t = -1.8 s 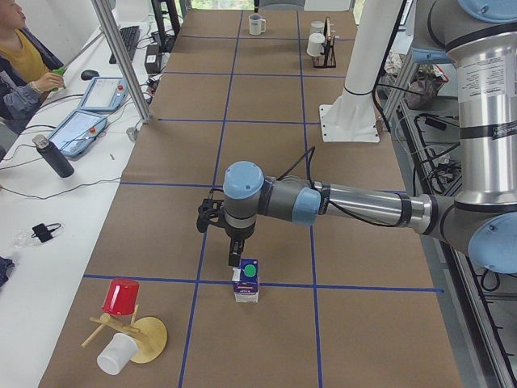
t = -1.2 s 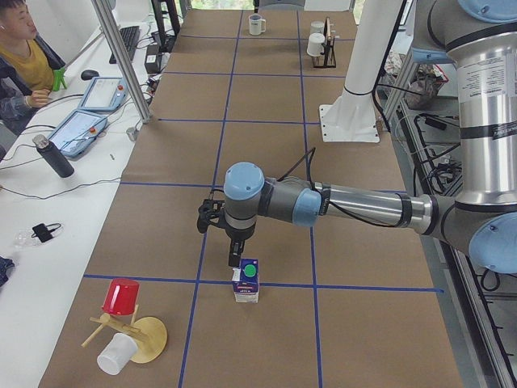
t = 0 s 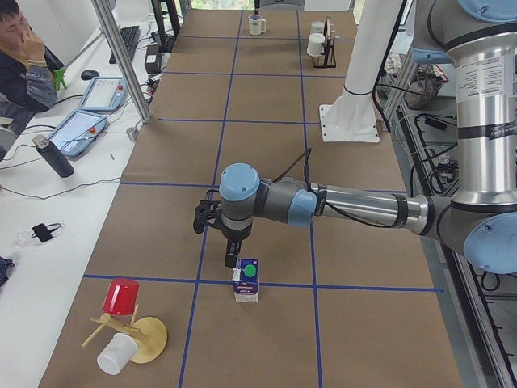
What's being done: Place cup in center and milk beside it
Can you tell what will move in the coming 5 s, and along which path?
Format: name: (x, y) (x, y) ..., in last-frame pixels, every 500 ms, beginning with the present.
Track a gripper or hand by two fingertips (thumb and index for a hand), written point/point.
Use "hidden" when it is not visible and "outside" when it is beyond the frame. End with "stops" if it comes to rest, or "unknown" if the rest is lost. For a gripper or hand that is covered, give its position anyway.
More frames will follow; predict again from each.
white mug: (256, 25) (256, 25) (256, 25) (256, 25) (256, 24) (256, 24) (251, 29) (243, 39) (235, 51) (235, 72) (237, 93)
hand on the left: (22, 39)/(23, 27) (13, 38)/(16, 32) (8, 37)/(12, 31) (7, 36)/(11, 29) (9, 35)/(11, 27) stops
robot's left gripper: (232, 263)/(238, 236) (232, 265)/(238, 237) (232, 264)/(238, 236) (232, 263)/(238, 236) (234, 259)/(239, 232) (233, 258)/(239, 231) (233, 256)/(239, 229) (234, 254)/(240, 226) stops
robot's right gripper: (258, 14)/(257, 7) (257, 18)/(256, 11) (255, 18)/(254, 11) (256, 15)/(255, 8) (258, 17)/(257, 10) (257, 18)/(256, 14) (252, 16)/(252, 15) (243, 15)/(243, 15) (236, 45)/(237, 44) (240, 80)/(240, 79) (241, 98)/(242, 97)

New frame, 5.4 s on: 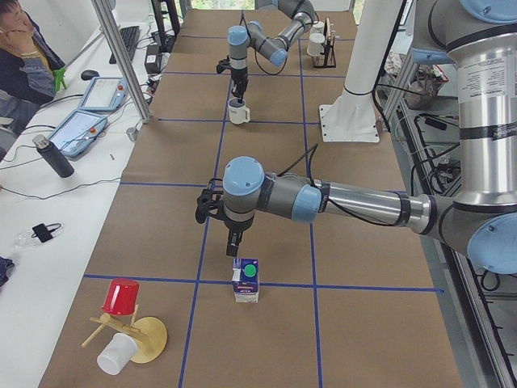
robot's left gripper: (233, 251)/(239, 223) (233, 251)/(239, 224) (235, 279)/(241, 251) (237, 284)/(241, 256) (237, 282)/(240, 253) (238, 283)/(240, 254) (238, 286)/(240, 257) stops
robot's right gripper: (241, 104)/(241, 103) (238, 106)/(241, 103) (229, 96)/(237, 89) (229, 92)/(237, 84) (230, 91)/(238, 84) (231, 92)/(240, 84) (232, 93)/(240, 85) (233, 94)/(241, 86) (233, 92)/(241, 84) (236, 78)/(242, 70) (240, 49)/(245, 42)

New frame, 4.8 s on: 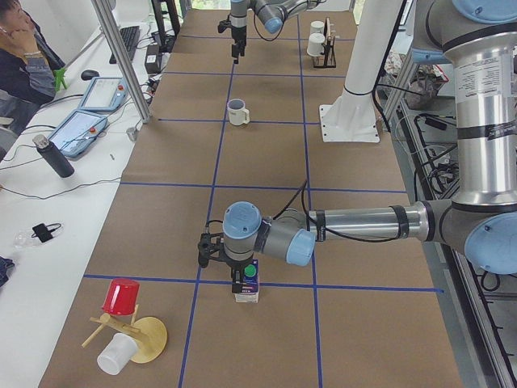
blue and white milk carton with green cap: (246, 280) (246, 279) (246, 278) (225, 222) (214, 166) (219, 124) (221, 118) stops
robot's left gripper: (236, 286)/(238, 258) (238, 287)/(240, 261) (231, 266)/(233, 247) (208, 201)/(209, 185) (208, 136)/(210, 125) (214, 112)/(217, 104) (215, 110)/(217, 101) (217, 109)/(219, 101) (218, 109)/(220, 100) (218, 107)/(220, 95) (211, 98)/(215, 84)
robot's right gripper: (237, 63)/(243, 55) (242, 44)/(246, 37) (241, 42)/(246, 35) (239, 37)/(244, 30) (238, 31)/(244, 23) stops

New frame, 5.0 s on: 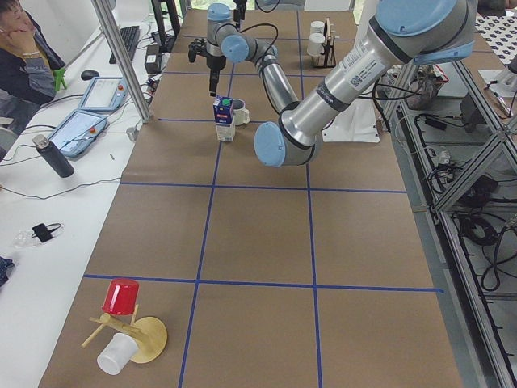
robot's left gripper: (211, 100)/(214, 85) (202, 131)/(210, 116) (189, 177)/(203, 161) (187, 221)/(201, 199) (195, 235)/(207, 210) (214, 239)/(223, 213) (225, 247)/(233, 221) (229, 254)/(237, 227) stops
robot's right gripper: (240, 28)/(244, 20) (242, 25)/(245, 17) (243, 21)/(246, 13) (244, 16)/(245, 8) (249, 9)/(250, 3) (251, 8)/(251, 2) (251, 5)/outside (250, 3)/outside (251, 8)/(251, 1) (254, 17)/(252, 9) (254, 19)/(252, 10)

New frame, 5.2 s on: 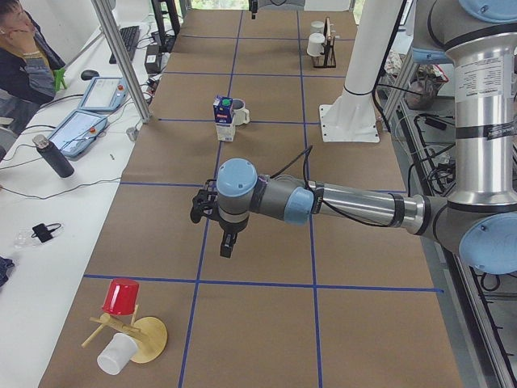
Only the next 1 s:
robot's left gripper: (228, 253)/(236, 226) (227, 242)/(232, 215) (237, 243)/(241, 216)

